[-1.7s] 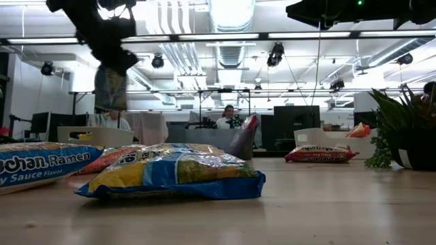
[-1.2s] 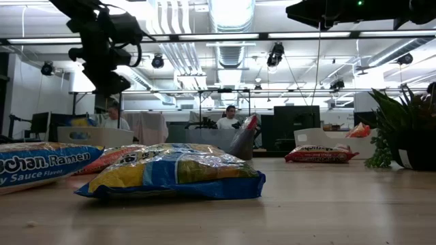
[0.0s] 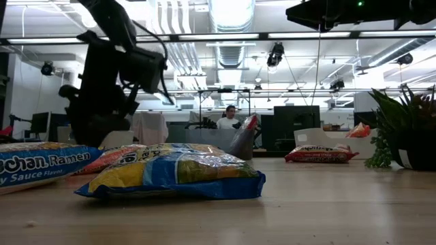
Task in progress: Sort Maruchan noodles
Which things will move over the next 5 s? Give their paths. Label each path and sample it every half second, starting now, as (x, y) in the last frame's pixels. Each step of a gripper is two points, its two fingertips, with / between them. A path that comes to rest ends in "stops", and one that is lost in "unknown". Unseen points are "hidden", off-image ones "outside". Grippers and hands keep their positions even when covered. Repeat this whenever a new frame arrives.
orange ramen packet: hidden hidden (213, 47) (244, 52) (282, 69) (306, 94) (327, 121) (335, 132) stops
robot's left gripper: (80, 145)/(89, 154) (77, 161)/(83, 167) (167, 102)/(167, 102) (235, 37)/(235, 37) (281, 52)/(281, 52) (302, 75)/(303, 74) (305, 87)/(309, 80) (281, 14)/(276, 5) outside outside (294, 51)/(294, 51)
robot's right gripper: (286, 11)/(287, 15) (286, 11)/(287, 15) (288, 9)/(289, 14) outside/(301, 3) outside outside outside outside outside outside outside

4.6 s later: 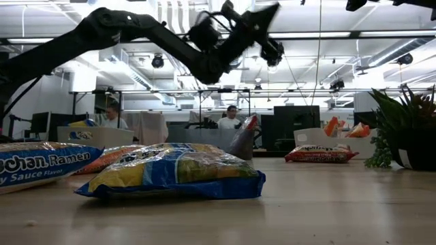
red beef ramen packet: (321, 154) (321, 154) (321, 154) (321, 154) (321, 154) (310, 154) (283, 154) (271, 154) (262, 150) (241, 132) (213, 105)
robot's left gripper: outside (275, 79)/(275, 79) (159, 32)/(159, 32) (117, 19)/(117, 19) (106, 5)/(106, 5) (106, 6)/(106, 6) (107, 7)/(107, 7) (107, 5)/(107, 5) (107, 6)/(107, 6) (108, 8)/(108, 8) (106, 5)/(106, 5)
robot's right gripper: outside outside (308, 9)/(309, 19) (302, 89)/(307, 92) (321, 131)/(321, 131) (305, 152)/(305, 152) (257, 119)/(257, 119) (268, 140)/(265, 138) (257, 167)/(257, 163) (219, 104)/(220, 104) (210, 94)/(211, 95)

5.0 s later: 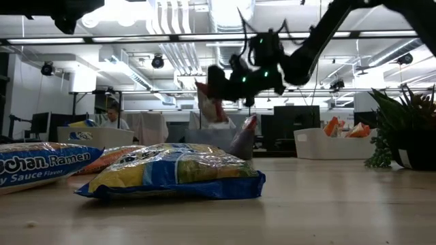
red beef ramen packet: (213, 105) (210, 127) (215, 146) stops
orange ramen packet: (112, 159) (112, 159) (112, 159) (112, 159) (112, 158) (110, 157) (148, 144) (173, 120) (183, 108) (234, 105) (313, 109)
robot's left gripper: (106, 5)/(106, 5) (106, 11)/(106, 11) (116, 46)/(116, 46) (125, 92)/(125, 92) (110, 134)/(108, 129) (116, 166)/(113, 163) (155, 139)/(155, 139) (191, 98)/(191, 98) (196, 94)/(196, 94) (187, 65)/(186, 65) (174, 54)/(171, 50)
robot's right gripper: (210, 94)/(211, 95) (203, 90)/(212, 93) (226, 60)/(231, 66) (237, 57)/(240, 63) (236, 52)/(238, 58) (236, 50)/(237, 57) (234, 81)/(239, 92) (199, 106)/(206, 122) (192, 100)/(196, 109) (232, 102)/(232, 102) (314, 104)/(315, 104)

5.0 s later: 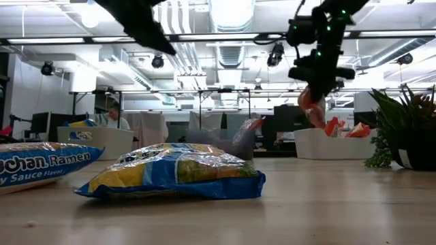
orange ramen packet: (313, 109) (309, 125) stops
blue soy sauce ramen packet: (172, 172) (172, 172) (172, 172) (173, 171) (175, 166) (178, 159) (173, 141) (147, 93) (121, 106) (114, 122) (114, 124)
robot's left gripper: (174, 54)/(171, 50) (172, 83)/(169, 79) (187, 109)/(175, 94) (202, 147)/(187, 134) (186, 165)/(169, 152) (184, 175)/(180, 173) (185, 124)/(185, 124) (148, 72)/(148, 72) (115, 91)/(115, 91) (112, 115)/(112, 115) (112, 101)/(116, 106)
robot's right gripper: (314, 104)/(315, 104) (308, 100)/(319, 99) (285, 71)/(294, 76) (277, 73)/(286, 78) (277, 71)/(285, 76) (276, 69)/(285, 75) (264, 75)/(272, 80) (251, 61)/(259, 65) (256, 70)/(264, 72) (260, 75)/(269, 77) (258, 74)/(265, 78)

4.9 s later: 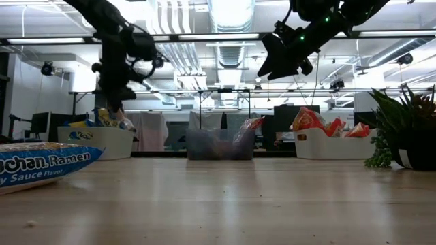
red beef ramen packet: hidden hidden hidden hidden (407, 165) (358, 165) (329, 165) (327, 164) (309, 163) (241, 159) (241, 159)
robot's left gripper: (111, 106)/(114, 111) (138, 74)/(144, 74) (169, 26)/(169, 16) (173, 28)/(173, 18) (175, 30)/(175, 21) (177, 44)/(178, 37) (230, 68)/(230, 65) (277, 115)/(278, 116) (271, 155)/(272, 156) (203, 124)/(203, 125) (203, 122)/(203, 122)
robot's right gripper: (259, 74)/(267, 77) (249, 20)/(249, 41) outside/(411, 30) outside outside (271, 81)/(271, 81) (303, 66)/(303, 66) (296, 37)/(296, 37) (282, 25)/(282, 25) (274, 66)/(275, 68) (258, 114)/(270, 125)

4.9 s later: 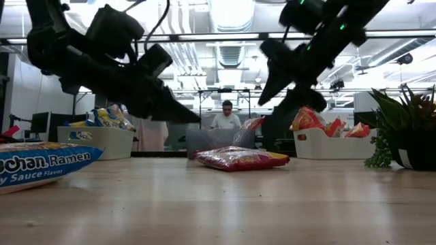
red beef ramen packet: (241, 159) (241, 159) (236, 153) (230, 147) (218, 113) (218, 102) (233, 129) (231, 132) stops
robot's left gripper: (200, 118)/(200, 118) (210, 149)/(211, 150) (207, 163)/(207, 164) (206, 161)/(206, 162) (183, 104)/(183, 105) (163, 51)/(163, 51) (161, 59)/(162, 59) (162, 61)/(162, 61) (162, 61)/(162, 61) (166, 65)/(167, 64) (120, 73)/(118, 69)
robot's right gripper: (260, 104)/(270, 114) (245, 138)/(261, 151) (218, 143)/(232, 160) (210, 133)/(214, 140) (208, 110)/(208, 111) (223, 82)/(223, 82) (227, 119)/(229, 119) (221, 108)/(229, 109) (226, 135)/(226, 135) (231, 105)/(237, 106) (239, 84)/(246, 86)

